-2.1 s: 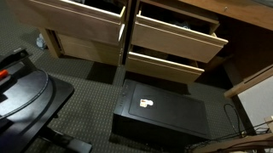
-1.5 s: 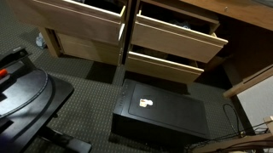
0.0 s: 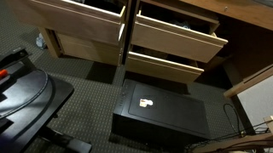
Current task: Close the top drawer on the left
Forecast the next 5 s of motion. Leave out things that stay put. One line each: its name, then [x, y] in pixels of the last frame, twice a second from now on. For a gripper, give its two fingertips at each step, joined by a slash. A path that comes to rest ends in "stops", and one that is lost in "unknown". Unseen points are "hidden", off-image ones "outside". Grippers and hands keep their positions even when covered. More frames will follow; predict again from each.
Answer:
black robot gripper: outside outside [0, 29]/[38, 66] [0, 32]/[36, 62] [16, 33]/[48, 53] [33, 29]/[61, 43] [41, 17]/[68, 33] [52, 5]/[77, 22] [73, 1]/[93, 14] [81, 7]/[98, 22] [89, 24]/[103, 36]

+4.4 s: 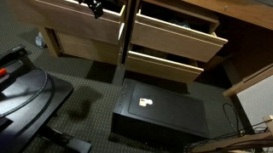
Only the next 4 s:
light wooden drawer: [70, 20] [70, 20] [71, 19] [72, 18] [77, 14] [79, 12] [80, 12] [83, 10] [85, 8]
black robot gripper: [80, 3]/[96, 18] [88, 23]/[102, 35] [91, 25]/[104, 37] [98, 14]/[110, 25] [102, 8]/[114, 18] [103, 7]/[115, 16] [103, 11]/[114, 20] [105, 6]/[116, 14] [107, 1]/[119, 9]

